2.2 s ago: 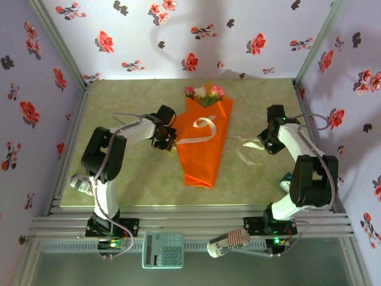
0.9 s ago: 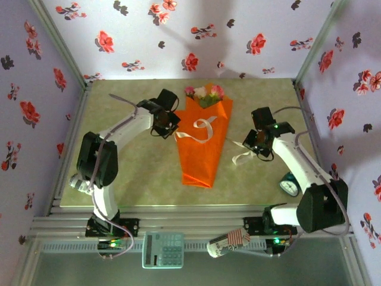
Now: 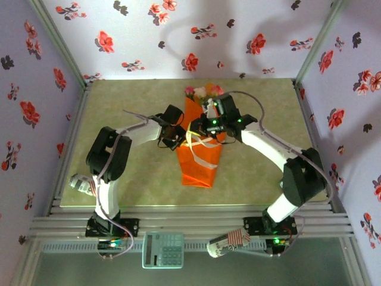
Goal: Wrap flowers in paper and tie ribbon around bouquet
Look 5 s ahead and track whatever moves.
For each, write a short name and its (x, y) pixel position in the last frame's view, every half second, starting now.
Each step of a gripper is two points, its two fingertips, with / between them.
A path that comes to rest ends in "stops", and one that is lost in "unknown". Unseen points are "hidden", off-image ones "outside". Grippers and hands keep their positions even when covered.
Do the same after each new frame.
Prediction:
cream ribbon: (201, 142) (202, 135) (203, 130) (205, 126) (204, 136) stops
robot's left gripper: (183, 142)/(183, 142) (184, 145)/(184, 145) (186, 146)/(186, 146) (188, 146)/(188, 146) (188, 141)/(188, 141) (189, 140)/(189, 140) (188, 138)/(188, 138) (189, 136)/(189, 136) (189, 137)/(189, 137) (190, 135)/(190, 135) (191, 133)/(191, 133)
robot's right gripper: (189, 130)/(189, 130) (196, 110)/(196, 110) (204, 101)/(204, 101) (212, 97)/(212, 97) (205, 118)/(206, 118) (198, 123)/(198, 123) (193, 132)/(193, 132) (193, 141)/(193, 141) (196, 134)/(201, 139) (197, 145)/(205, 145) (196, 147)/(203, 145)

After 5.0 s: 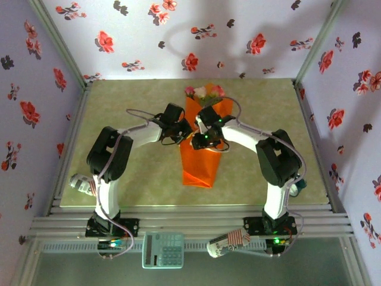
robot's left gripper: (191, 133)/(191, 133) (191, 134)/(191, 134) (189, 136)/(191, 133) (183, 139)/(186, 137) (184, 142)/(191, 139) (188, 141)/(193, 139) (190, 142)/(192, 141) (189, 144)/(194, 143) (192, 145)/(193, 144) (190, 147)/(195, 146) (191, 149)/(191, 149)
robot's right gripper: (195, 147)/(203, 145) (194, 146)/(200, 144) (198, 143)/(199, 143) (199, 138)/(199, 138) (200, 143)/(200, 143) (200, 142)/(201, 142) (200, 141)/(200, 141) stops

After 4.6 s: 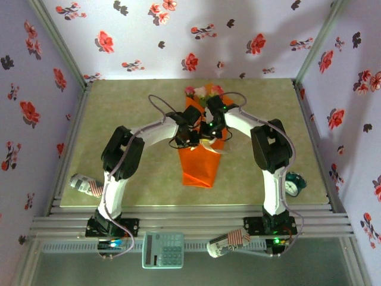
cream ribbon: (204, 141) (203, 141) (203, 142) (203, 142) (202, 142) (197, 138) (193, 135) (193, 134) (196, 135) (198, 136) (200, 137)
robot's left gripper: (192, 146)/(194, 145) (190, 150)/(190, 150) (189, 156)/(189, 156) (189, 155)/(189, 155) (189, 149)/(189, 149) (167, 139)/(167, 139) (147, 133)/(147, 133) (137, 136)/(137, 136) (131, 137)/(131, 137) (128, 141)/(128, 141) (123, 142)/(123, 142)
robot's right gripper: (201, 139)/(201, 139) (203, 140)/(203, 140) (202, 131)/(210, 132) (211, 130)/(219, 131) (213, 139)/(214, 139) (223, 126)/(223, 126) (239, 126)/(239, 126) (251, 129)/(252, 130) (259, 131)/(259, 131) (267, 133)/(268, 133) (275, 136)/(276, 136)

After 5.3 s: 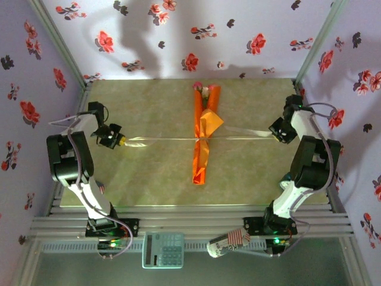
robot's left gripper: (122, 142)/(122, 142) (119, 143)/(119, 143) (117, 144)/(117, 144) (114, 144)/(114, 144) (113, 145)/(113, 145) (126, 147)/(129, 143) (131, 154)/(138, 141) (148, 146)/(150, 135) (146, 150)/(148, 140) (147, 144)/(147, 143) (164, 125)/(164, 125)
robot's right gripper: (277, 138)/(277, 138) (279, 137)/(280, 138) (281, 137)/(281, 138) (280, 138)/(280, 138) (279, 142)/(279, 142) (273, 142)/(274, 142) (272, 141)/(273, 142) (272, 141)/(272, 141) stops

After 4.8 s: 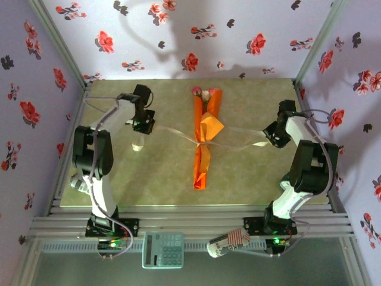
cream ribbon: (204, 141) (208, 139) (215, 141) (218, 142) (218, 143) (216, 142) (220, 145) (225, 150) (225, 150) (217, 140) (214, 135)
robot's left gripper: (151, 130)/(151, 130) (181, 120)/(181, 120) (188, 135)/(188, 135) (191, 135)/(191, 135) (195, 136)/(195, 136) (194, 141)/(194, 141) (192, 143)/(192, 143) (193, 141)/(193, 141) (193, 141)/(193, 141) (193, 138)/(193, 138) (193, 134)/(193, 134)
robot's right gripper: (270, 141)/(270, 141) (267, 141)/(268, 141) (264, 139)/(264, 139) (265, 150)/(266, 150) (266, 148)/(266, 148) (247, 115)/(248, 115) (263, 150)/(273, 157) (259, 153)/(269, 157) (259, 156)/(259, 156) (239, 108)/(240, 108) (219, 103)/(219, 103)

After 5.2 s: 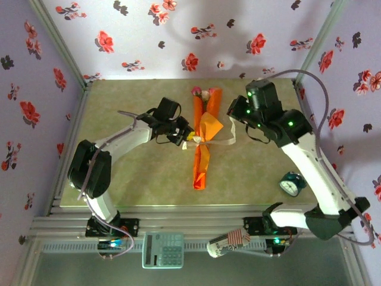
cream ribbon: (216, 136) (207, 131) (197, 130) (190, 134) (191, 136) (190, 137) (187, 135) (185, 133) stops
robot's left gripper: (193, 134)/(193, 134) (193, 132)/(193, 132) (193, 138)/(193, 138) (199, 144)/(199, 144) (199, 148)/(199, 148) (197, 135)/(197, 135) (193, 123)/(193, 123) (184, 117)/(184, 117) stops
robot's right gripper: (232, 107)/(232, 107) (190, 94)/(190, 94) (158, 107)/(158, 107) (157, 130)/(158, 130) (161, 126)/(165, 129) (186, 103)/(192, 107) (203, 125)/(209, 127) (174, 148)/(181, 148) (160, 140)/(168, 141) (162, 140)/(169, 141) (166, 139)/(167, 139)

